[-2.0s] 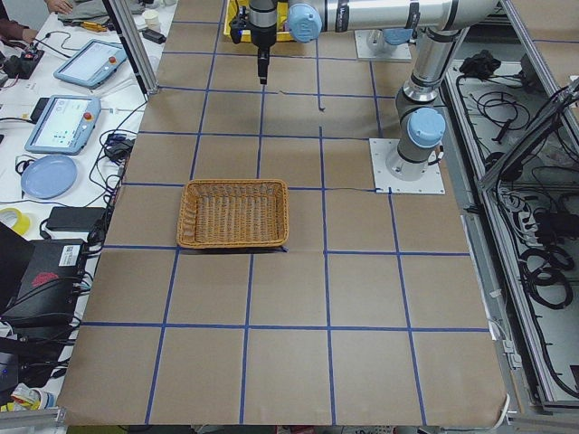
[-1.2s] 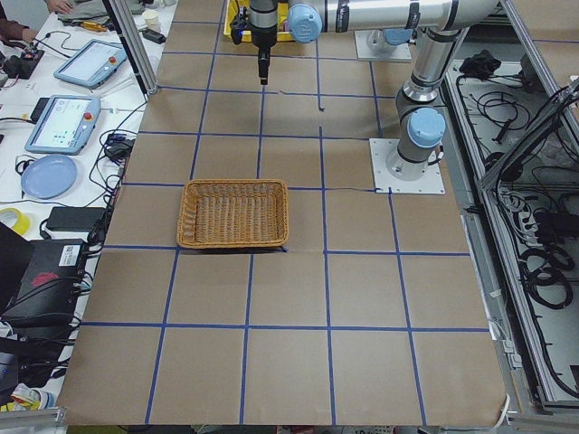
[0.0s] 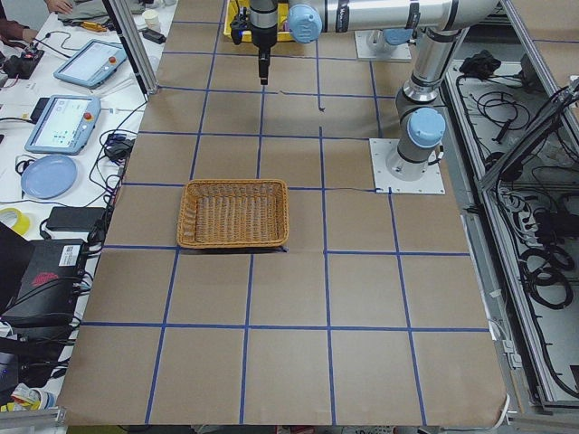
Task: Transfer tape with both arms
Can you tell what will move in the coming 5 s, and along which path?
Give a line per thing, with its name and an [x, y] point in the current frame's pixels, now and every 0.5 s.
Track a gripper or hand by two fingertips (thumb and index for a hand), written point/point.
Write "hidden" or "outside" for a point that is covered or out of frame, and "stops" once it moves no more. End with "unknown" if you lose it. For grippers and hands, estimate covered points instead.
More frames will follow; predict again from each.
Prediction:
robot's right gripper: outside outside outside outside [262, 6]/outside [267, 14]/[266, 6] [268, 12]/[268, 10] outside [253, 6]/[254, 3] [256, 49]/[257, 47] [260, 74]/[261, 71]

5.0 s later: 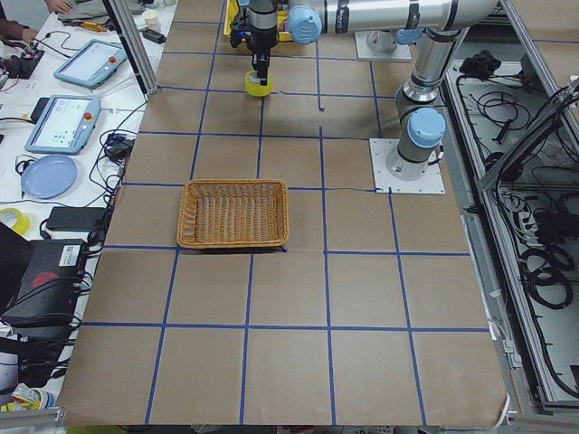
robot's left gripper: [264, 86]/[266, 68] [265, 85]/[266, 68] [265, 85]/[267, 67] [265, 80]/[265, 61] [263, 75]/[263, 56] [260, 81]/[260, 63] [262, 94]/[262, 77] [260, 101]/[260, 84] [259, 103]/[259, 87] [258, 98]/[259, 95] [256, 97]/[257, 93]
robot's right gripper: [260, 75]/[261, 72] [260, 77]/[261, 72] [252, 53]/[255, 40] [264, 3]/outside outside stops

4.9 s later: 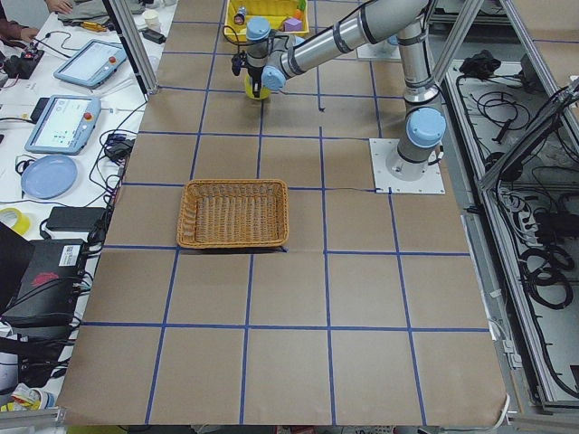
yellow tape roll: [258, 87] [250, 103] [242, 119] [242, 144] [244, 174] [247, 201] [243, 209] stops
hand on the left: [38, 33]/[35, 40] [39, 33]/[36, 40] [40, 34]/[38, 41] [36, 34]/[34, 41] [32, 34]/[28, 41] [27, 35]/[23, 42] [28, 43]/[23, 49] stops
robot's left gripper: [257, 97]/[258, 93] [251, 106]/[251, 102] [241, 126]/[241, 122] [238, 157]/[238, 153] [243, 192]/[244, 187] [243, 214]/[244, 209] [237, 224]/[239, 218] [230, 224]/[235, 206] [226, 174]/[229, 153] [239, 126]/[240, 106] [253, 95]/[253, 75]

